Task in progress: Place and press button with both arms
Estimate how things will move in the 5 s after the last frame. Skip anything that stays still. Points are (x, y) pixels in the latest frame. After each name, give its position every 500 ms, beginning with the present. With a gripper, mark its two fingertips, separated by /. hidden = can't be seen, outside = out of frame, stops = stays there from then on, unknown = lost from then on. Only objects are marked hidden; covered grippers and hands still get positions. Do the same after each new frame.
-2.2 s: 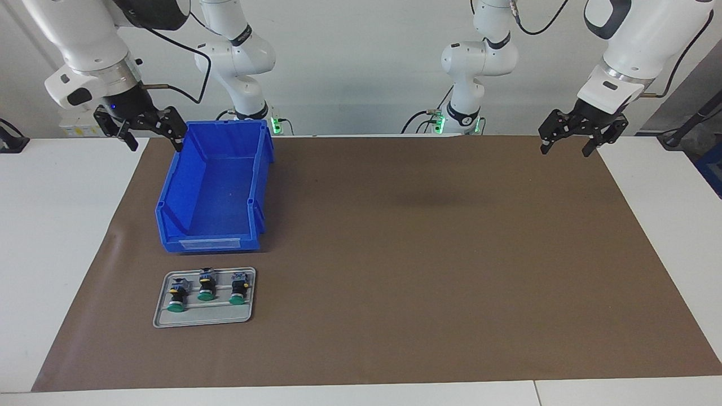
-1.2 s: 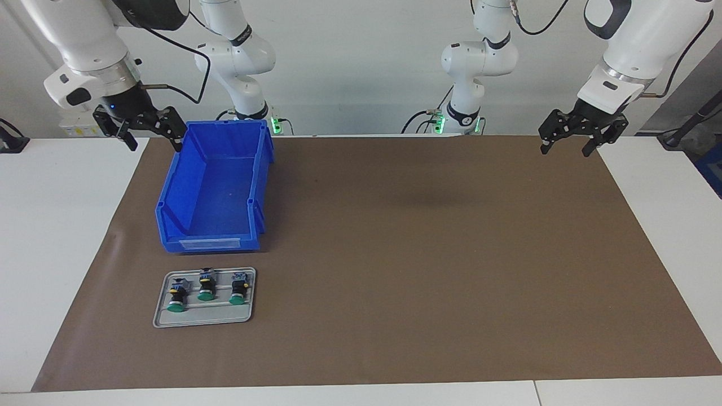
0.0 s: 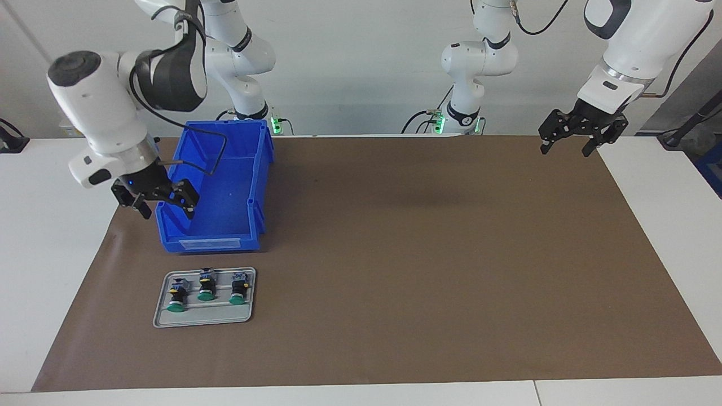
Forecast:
green push button: (206, 284) (206, 284) (206, 284) (206, 285) (205, 285) (204, 286) (253, 267) (329, 242) (358, 232) (384, 223) (382, 226)
robot's right gripper: (150, 215)/(190, 216) (177, 275)/(213, 275) (186, 279)/(220, 279) (192, 284)/(222, 284) (202, 287)/(213, 287) (194, 288)/(205, 290) (252, 264)/(259, 272) (345, 230)/(348, 239) (383, 221)/(384, 229) (383, 222)/(385, 230) (381, 217)/(386, 236)

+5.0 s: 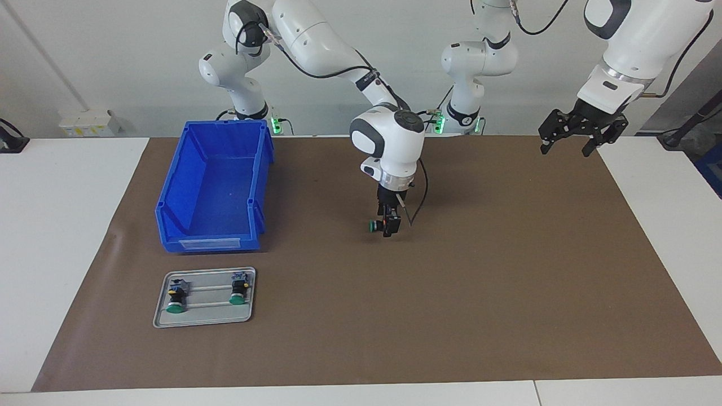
green push button: (382, 226) (382, 226) (382, 226) (382, 226) (382, 226) (382, 226) (382, 226) (382, 225) (383, 223) (397, 219) (432, 216)
robot's left gripper: (546, 150)/(586, 152) (548, 153)/(588, 154) (530, 152)/(571, 162) (465, 161)/(498, 181) (409, 181)/(426, 205) (379, 195)/(388, 218) (372, 211)/(380, 235) (371, 213)/(378, 235) (372, 220)/(375, 230) (384, 219)/(391, 229) (418, 211)/(425, 223)
robot's right gripper: (381, 217)/(386, 236) (335, 214)/(349, 237) (242, 227)/(268, 246) (158, 203)/(192, 215) (116, 152)/(155, 159) (126, 142)/(166, 147) (137, 144)/(178, 147) stops

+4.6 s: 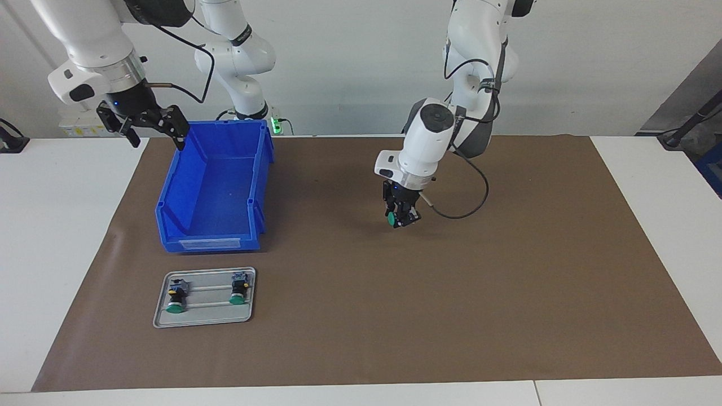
green push button: (402, 218) (440, 216) (432, 217) (418, 220) (391, 224) (386, 226) (387, 227) (391, 227) stops
robot's left gripper: (389, 216)/(396, 226) (426, 211)/(433, 222) (441, 211)/(449, 222) (408, 216)/(417, 226) (377, 221)/(386, 231) (376, 221)/(385, 231) (379, 222)/(387, 232) (383, 223)/(391, 233) (387, 216)/(407, 236) (392, 211)/(413, 229) (402, 213)/(419, 231)

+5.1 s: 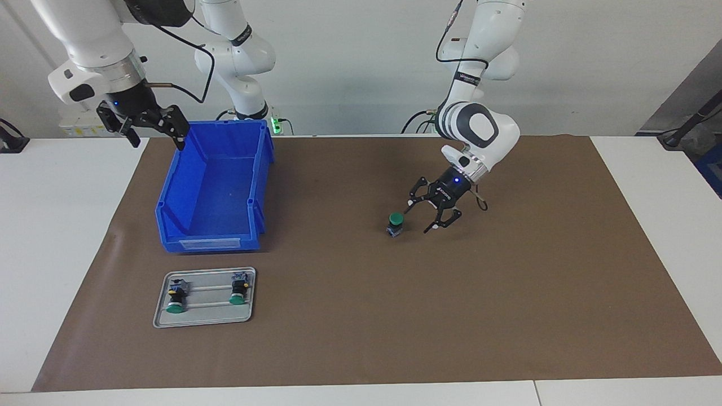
robot's left gripper: (407, 215)/(425, 233) (409, 216)/(428, 234) (433, 222)/(453, 242) (435, 221)/(455, 239) (426, 215)/(445, 229) (415, 216)/(415, 216) (401, 213)/(401, 214) (397, 217)/(398, 217) (398, 216)/(398, 216) (428, 208)/(436, 211) (478, 200)/(512, 207)

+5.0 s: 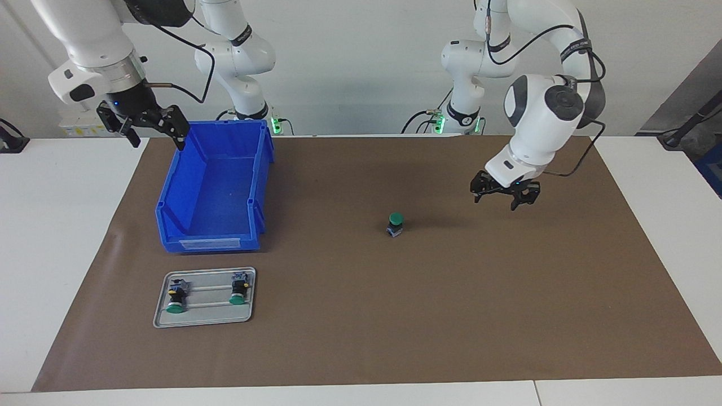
robot's left gripper: (476, 200)/(510, 207) (540, 176)/(578, 178) (558, 145)/(599, 147) (557, 144)/(598, 146) (555, 144)/(595, 146) (550, 140)/(590, 142) (546, 136)/(585, 138) stops
robot's right gripper: (139, 144)/(180, 147) (139, 144)/(180, 147) (139, 144)/(180, 147) (139, 144)/(180, 147) (139, 144)/(180, 147) (139, 144)/(180, 147) (139, 144)/(180, 147) (139, 144)/(180, 147) (149, 144)/(189, 146) (231, 158)/(269, 160) (344, 186)/(378, 189)

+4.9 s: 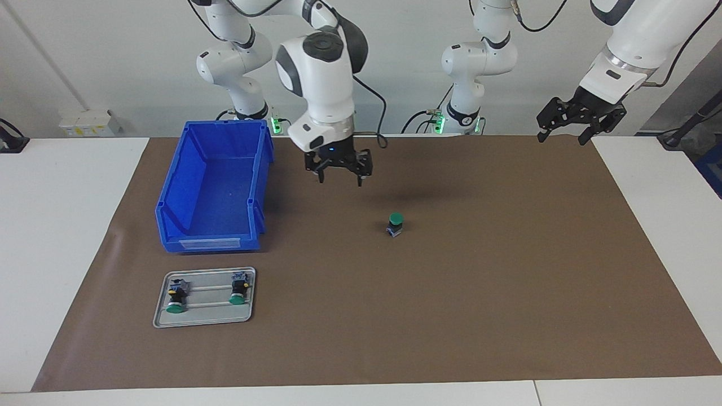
green push button: (395, 224) (395, 224) (395, 224) (395, 224) (375, 226) (330, 229) (227, 218) (208, 214) (216, 213) stops
robot's right gripper: (327, 182)/(362, 185) (377, 206)/(408, 207) (380, 223)/(410, 225) (382, 225)/(407, 227) (385, 230)/(400, 231) (323, 231)/(340, 233) (217, 222)/(236, 221) (198, 217)/(214, 216) (211, 216)/(225, 216) (195, 210)/(227, 211) (168, 183)/(205, 184)

